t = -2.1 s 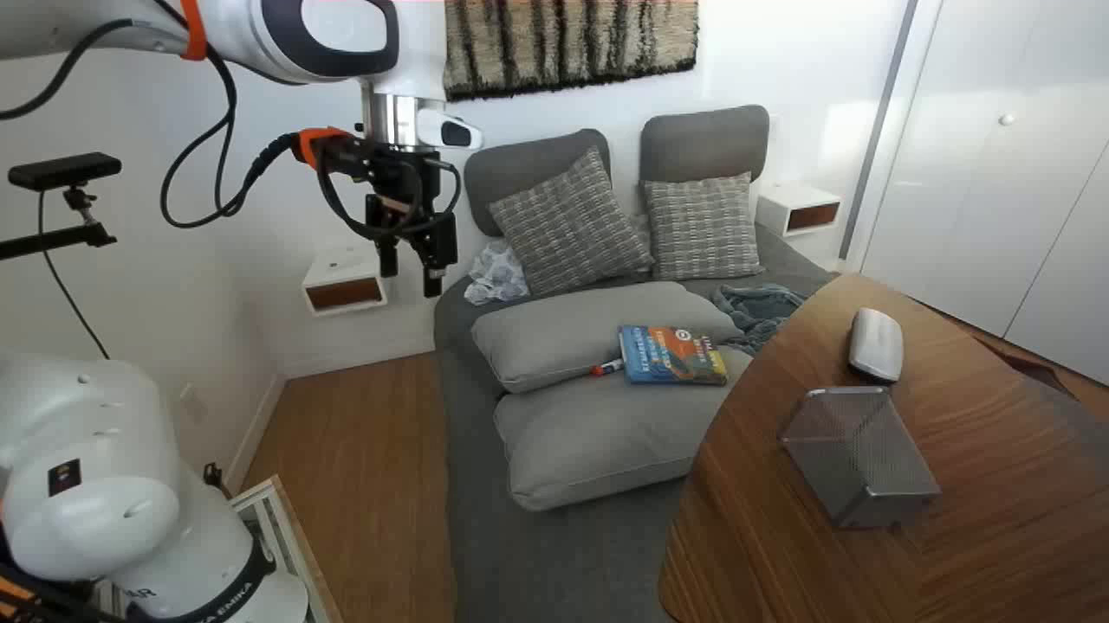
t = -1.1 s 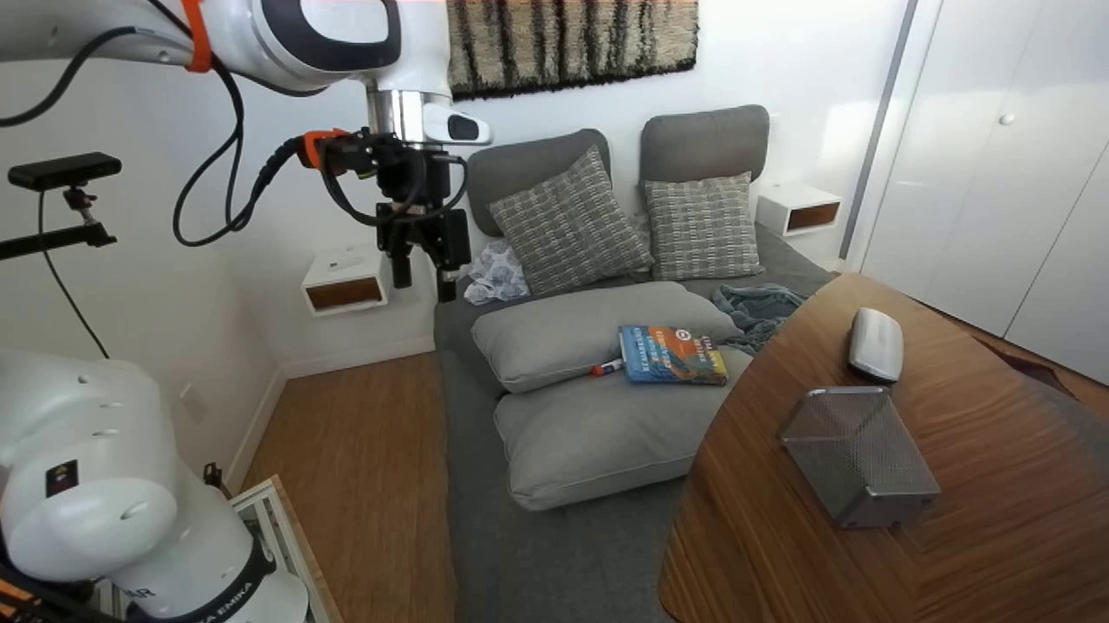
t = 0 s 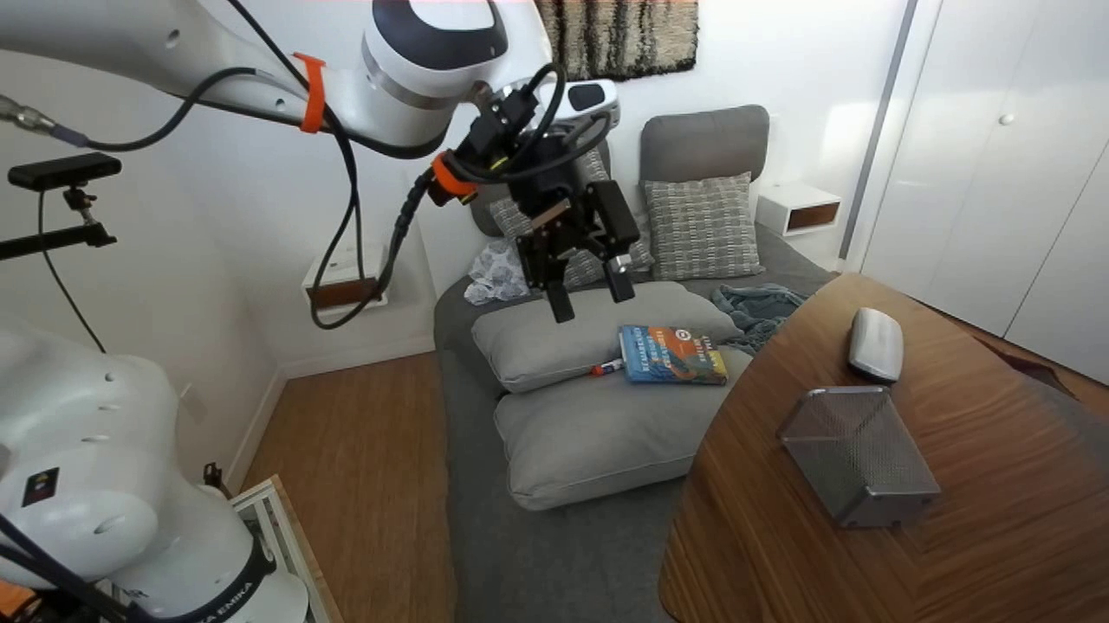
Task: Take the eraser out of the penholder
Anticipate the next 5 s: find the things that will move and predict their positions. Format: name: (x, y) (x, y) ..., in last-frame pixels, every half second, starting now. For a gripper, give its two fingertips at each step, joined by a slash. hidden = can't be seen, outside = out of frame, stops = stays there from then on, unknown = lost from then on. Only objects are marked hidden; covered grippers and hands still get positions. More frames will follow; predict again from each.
silver mesh penholder: (858, 455) (858, 455) (858, 455) (858, 455) (858, 455) (858, 455) (858, 455) (862, 457) (874, 444) (885, 392) (896, 326)
gripper: (624, 299)/(570, 320) (629, 301)/(575, 321) (651, 294)/(599, 320) (799, 292)/(734, 328) (860, 294)/(793, 328) (863, 342)/(800, 371) (876, 368)/(814, 398) (884, 413)/(844, 429) (878, 411)/(872, 413) (882, 354)/(877, 357) (885, 254)/(880, 259)

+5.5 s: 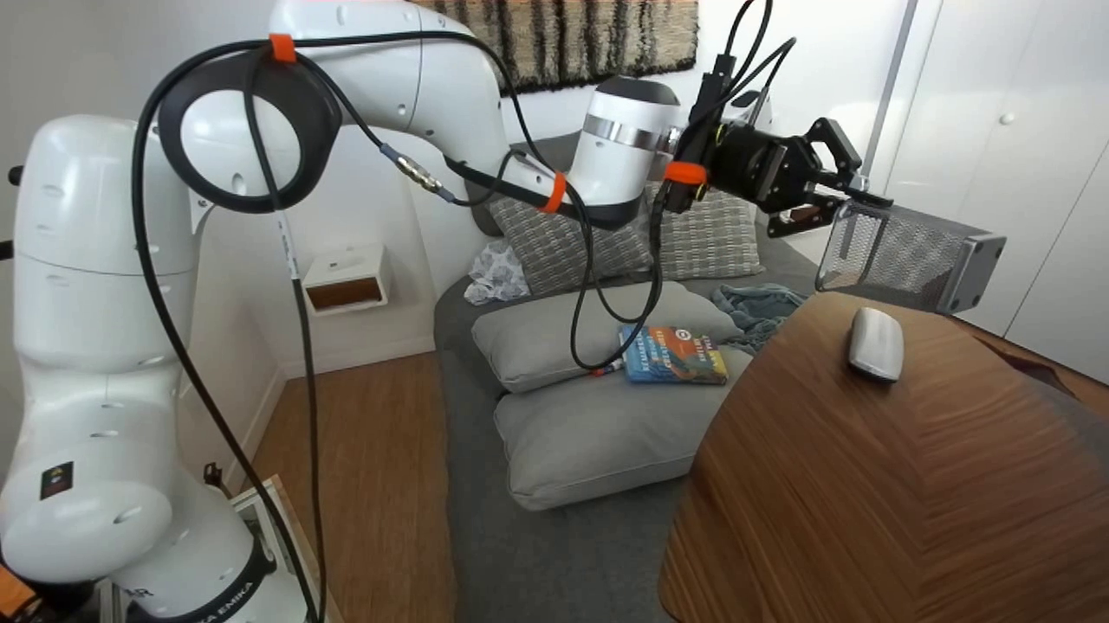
silver mesh penholder: (908, 256) (922, 295) (874, 305) (868, 305) (872, 309) (876, 311) (891, 312) (880, 300) (846, 280) (834, 267) (849, 260)
gripper: (887, 203)/(884, 209) (901, 234)/(897, 240) (852, 252)/(849, 258) (848, 251)/(846, 256) (854, 249)/(851, 255) (856, 259)/(853, 263) (868, 252)/(865, 257) (875, 248)/(871, 254) (846, 211)/(841, 217) (813, 234)/(808, 238) (843, 227)/(839, 230)

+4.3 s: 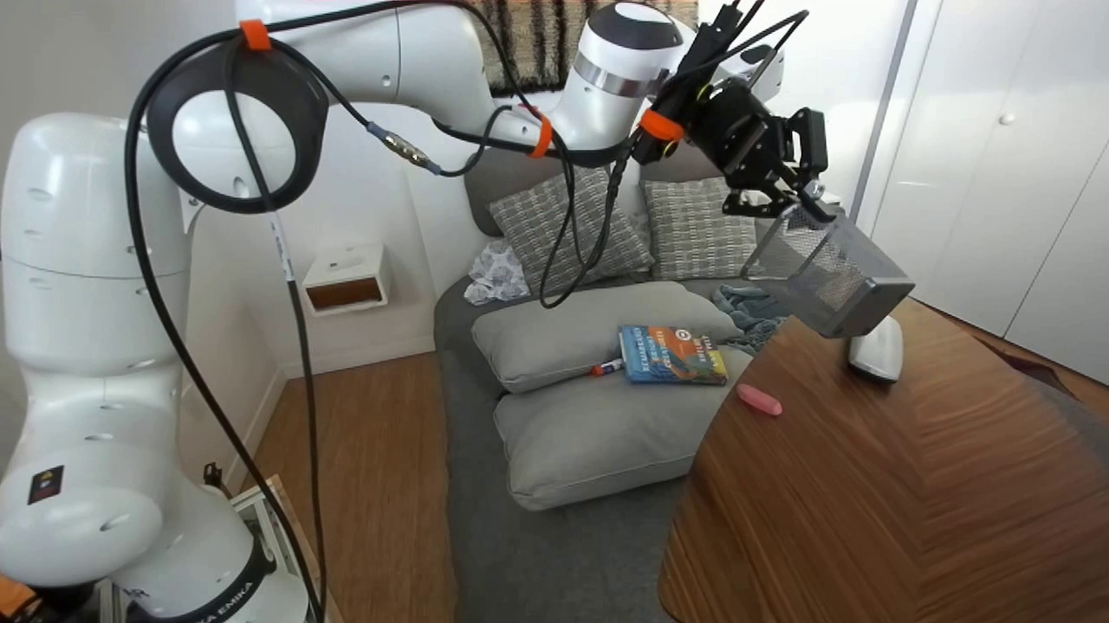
silver mesh penholder: (828, 272) (840, 262) (861, 260) (872, 266) (857, 300) (837, 336) (806, 376) (783, 400) (779, 405) (787, 445) (795, 486)
gripper: (830, 218)/(825, 223) (834, 222)/(829, 226) (854, 236)/(851, 238) (856, 251)/(853, 251) (846, 274)/(843, 274) (812, 316)/(812, 314) (761, 383)/(763, 379) (739, 411)/(742, 407) (744, 406)/(745, 402) (755, 431)/(757, 425) (749, 497)/(752, 491)

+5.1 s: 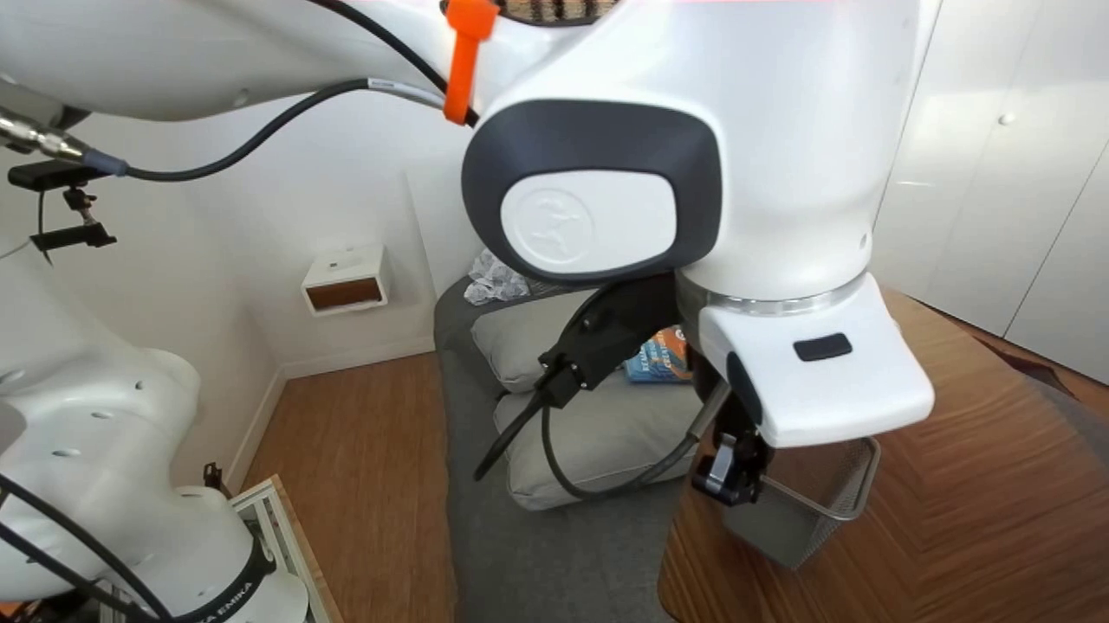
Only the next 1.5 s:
silver mesh penholder: (797, 497) (776, 501) (762, 501) (761, 500)
gripper: (745, 500)/(748, 494) (725, 502)/(728, 497) (699, 517)/(724, 480) (736, 427)/(768, 353)

